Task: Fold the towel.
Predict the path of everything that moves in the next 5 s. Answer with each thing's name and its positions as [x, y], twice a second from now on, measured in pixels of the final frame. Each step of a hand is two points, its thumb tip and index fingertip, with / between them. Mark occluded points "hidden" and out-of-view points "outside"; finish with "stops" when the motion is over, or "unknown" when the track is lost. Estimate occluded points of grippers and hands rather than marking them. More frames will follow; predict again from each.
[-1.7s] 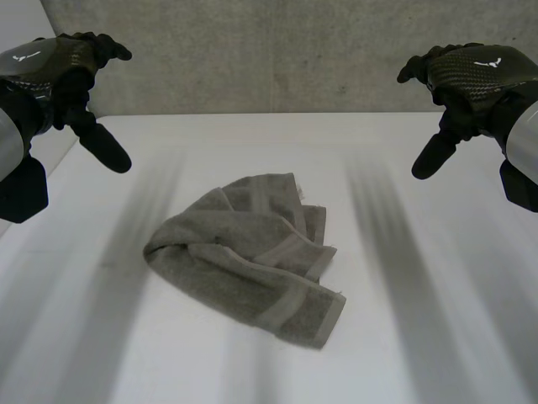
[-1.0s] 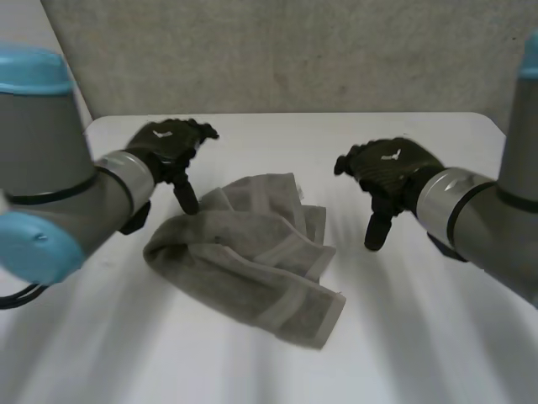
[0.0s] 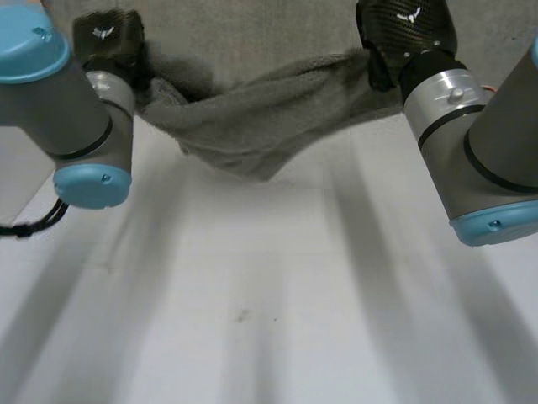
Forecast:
gray towel: [256, 112] [258, 181] [259, 251] [279, 162] [291, 110] [269, 203] [259, 243] [270, 244] [322, 213] [319, 152] [320, 136]
left hand: [145, 86]/[143, 57] [186, 178]/[204, 133] [227, 269]/[266, 209] [205, 126]/[219, 93] [180, 50]/[176, 35] [146, 240]/[149, 211] [165, 277]/[179, 228] [222, 233]/[249, 167] [263, 227]/[295, 180] [197, 79]/[205, 52] [160, 118]/[171, 81]
right hand: [379, 86]/[368, 52] [385, 187]/[365, 153] [392, 289]/[362, 253] [409, 149]/[391, 122] [422, 69]/[411, 46] [420, 227]/[394, 192] [439, 228]/[409, 185] [468, 136]/[443, 90] [482, 85]/[461, 49] [461, 64]/[446, 34] [400, 122]/[375, 81]

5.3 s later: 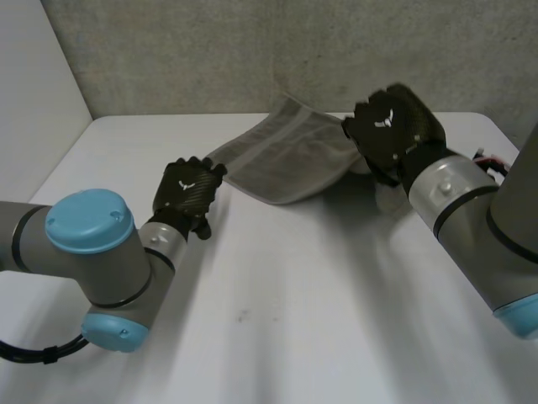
gray towel: [309, 155] [357, 151] [347, 187] [306, 221] [264, 256] [254, 256] [265, 234] [269, 129] [266, 136] [271, 210] [271, 206]
left hand: [205, 236]/[224, 171] [275, 208]/[285, 132] [198, 181]/[203, 156] [168, 218]/[184, 180] [138, 256]/[165, 205] [143, 243]/[169, 194] [170, 195]/[186, 159] [185, 49]/[186, 17] [175, 171]/[183, 136] [170, 252]/[186, 221] [156, 239]/[166, 205]
right hand: [385, 180]/[349, 135] [410, 91]/[374, 42] [455, 104]/[416, 55] [368, 173]/[333, 129] [281, 242]/[249, 203] [271, 237]/[245, 200] [313, 182]/[293, 145] [367, 34]/[353, 4] [376, 187]/[350, 155] [375, 262]/[352, 233] [384, 243]/[365, 217]

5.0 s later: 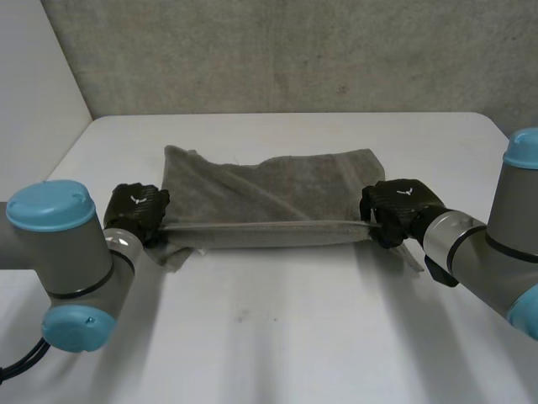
gray towel: [271, 206] [270, 172] [269, 137] [262, 176] [258, 199] [261, 205] [265, 215] stops
left hand: [156, 239]/[166, 205] [151, 162]/[156, 127] [146, 84]/[147, 49] [155, 181]/[163, 150] [146, 243]/[161, 209] [118, 250]/[136, 212] [108, 254]/[124, 221] [108, 255]/[124, 222] [110, 257]/[127, 223] stops
right hand: [384, 243]/[365, 217] [387, 168]/[370, 138] [389, 93]/[376, 59] [381, 195]/[358, 163] [385, 256]/[359, 226] [397, 260]/[378, 227] [399, 275]/[384, 237] [410, 286]/[394, 253] [414, 276]/[399, 251] [420, 271]/[406, 245] [422, 266]/[408, 242]

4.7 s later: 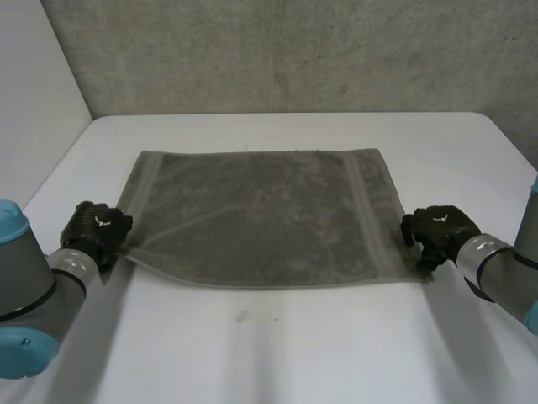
gray towel: [266, 218] [264, 215] [263, 212] [277, 235] [290, 258] [289, 259] [285, 248] [280, 231] [277, 227] [274, 223] [273, 222]
left hand: [113, 259]/[129, 226] [113, 260]/[130, 226] [114, 260]/[131, 226] [123, 248]/[137, 217] [131, 237]/[144, 208] [142, 247]/[157, 225] [139, 227]/[153, 202] [134, 193]/[146, 158] [126, 191]/[139, 139] [118, 189]/[131, 120] [129, 193]/[143, 123]
right hand: [423, 269]/[409, 243] [422, 264]/[407, 241] [421, 259]/[405, 238] [434, 258]/[412, 233] [447, 257]/[419, 227] [433, 311]/[409, 277] [425, 282]/[405, 258] [414, 223]/[397, 195] [419, 235]/[398, 192] [423, 248]/[398, 189] [422, 258]/[397, 194]

